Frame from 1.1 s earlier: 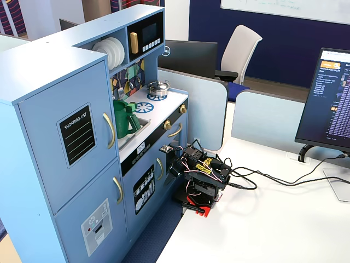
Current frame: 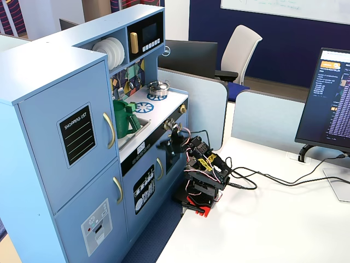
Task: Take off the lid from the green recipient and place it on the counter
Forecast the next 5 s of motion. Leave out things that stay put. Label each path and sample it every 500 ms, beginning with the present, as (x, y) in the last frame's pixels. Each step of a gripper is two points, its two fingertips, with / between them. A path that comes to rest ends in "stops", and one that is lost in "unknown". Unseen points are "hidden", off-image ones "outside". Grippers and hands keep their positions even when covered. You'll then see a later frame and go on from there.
green lid: (120, 107) (120, 107) (120, 107) (120, 107) (120, 107) (120, 107) (120, 107) (120, 107) (120, 104) (127, 96) (144, 94)
black robot gripper: (156, 146)/(161, 143) (145, 123)/(156, 114) (134, 116)/(147, 102) (127, 114)/(141, 101) (122, 113)/(135, 100) (119, 114)/(131, 101) (119, 116)/(131, 103) (120, 112)/(131, 104) (124, 107)/(131, 103) (130, 100)/(138, 96) (148, 97)/(156, 94)

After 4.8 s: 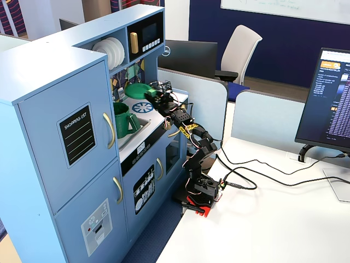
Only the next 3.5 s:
green lid: (140, 91) (150, 98) (150, 108) stops
black robot gripper: (144, 95)/(152, 91) (154, 100)/(162, 98) (154, 109)/(162, 106) (151, 110)/(162, 107) (147, 112)/(163, 107) (144, 115)/(160, 109) (164, 138)/(170, 135) (165, 168)/(167, 166)

